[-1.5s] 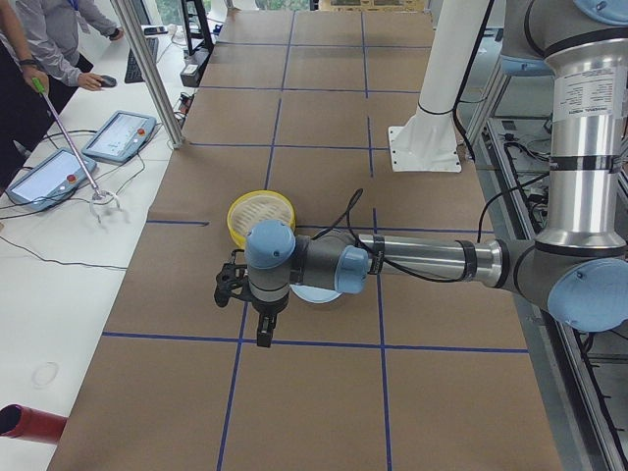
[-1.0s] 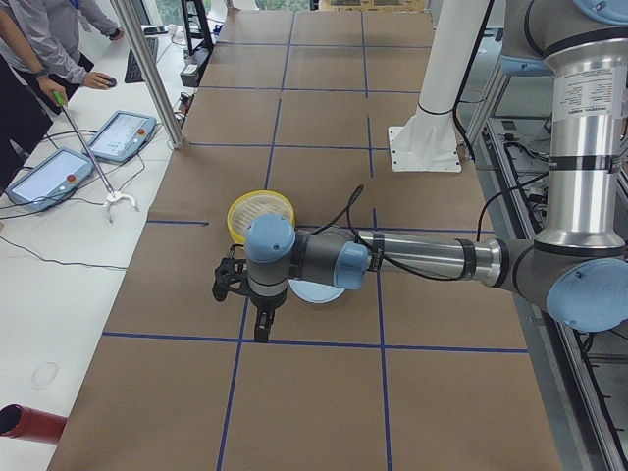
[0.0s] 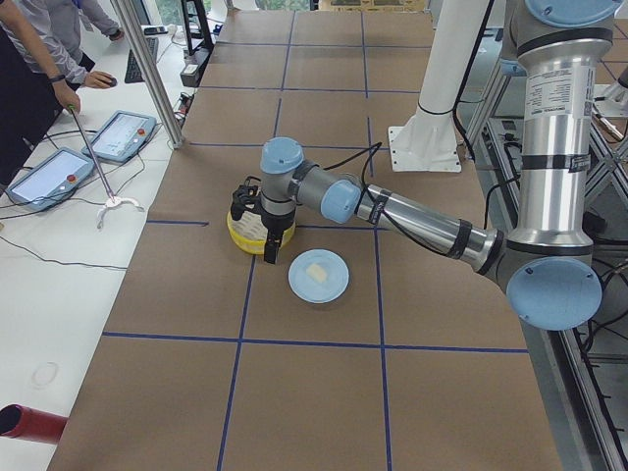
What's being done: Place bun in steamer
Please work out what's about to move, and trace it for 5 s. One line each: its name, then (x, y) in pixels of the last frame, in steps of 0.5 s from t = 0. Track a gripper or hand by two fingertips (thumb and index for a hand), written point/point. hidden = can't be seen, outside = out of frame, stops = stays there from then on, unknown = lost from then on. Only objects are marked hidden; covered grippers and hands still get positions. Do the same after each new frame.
pale cream bun: (317, 273) (317, 273) (317, 273) (317, 273) (317, 273) (317, 273) (317, 273) (317, 273) (315, 269) (311, 260) (307, 252)
black robot gripper: (269, 263)/(274, 254) (282, 269)/(287, 260) (295, 276)/(300, 266) (308, 282)/(313, 272) (313, 285)/(317, 274) (314, 285)/(318, 274) (311, 284)/(316, 273) (312, 284)/(317, 274) (311, 278)/(315, 270) (308, 268)/(311, 261) (304, 258)/(307, 251)
hand, with wristwatch on the left: (71, 110)/(77, 114) (71, 111)/(78, 115) (71, 111)/(79, 116) (71, 112)/(79, 117) (74, 114)/(90, 118) (74, 115)/(98, 116) (70, 115)/(102, 112) stops

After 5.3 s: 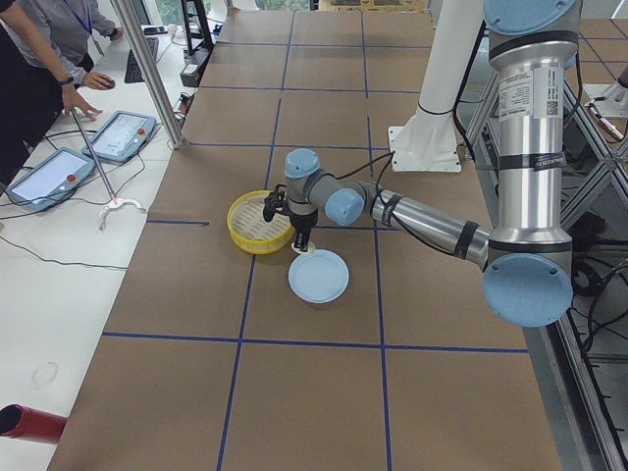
pale cream bun: (304, 246) (291, 233) (279, 220) (266, 207) (265, 210) (266, 215) stops
black robot gripper: (301, 251)/(304, 244) (290, 239)/(289, 233) (278, 226)/(274, 221) (267, 214)/(258, 209) (265, 216)/(257, 211) (265, 219)/(256, 213) (263, 221)/(255, 213) (255, 213)/(250, 208) (245, 224)/(242, 218) (240, 301)/(242, 295) (238, 348)/(244, 340)
hand, with grey sleeve on the right: (114, 35)/(111, 41) (114, 35)/(111, 41) (114, 35)/(111, 41) (114, 35)/(111, 41) (114, 35)/(111, 41) (114, 35)/(111, 41) (111, 36)/(109, 41) (101, 40)/(109, 42) (117, 43)/(126, 46) stops

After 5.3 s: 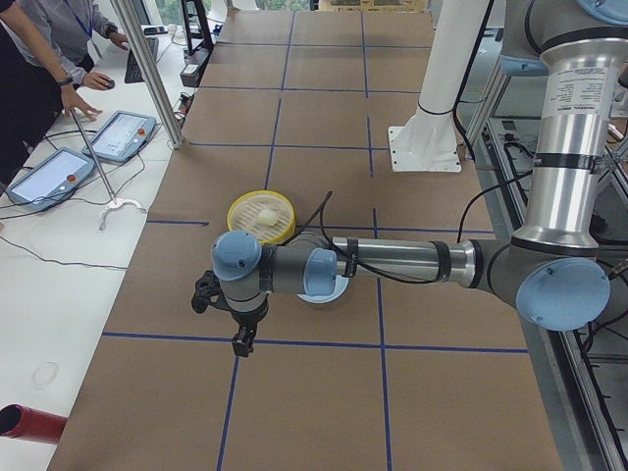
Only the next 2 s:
black robot gripper: (240, 356)/(247, 348) (246, 360)/(252, 350) (249, 361)/(254, 351) (252, 362)/(256, 351) (255, 363)/(258, 351)

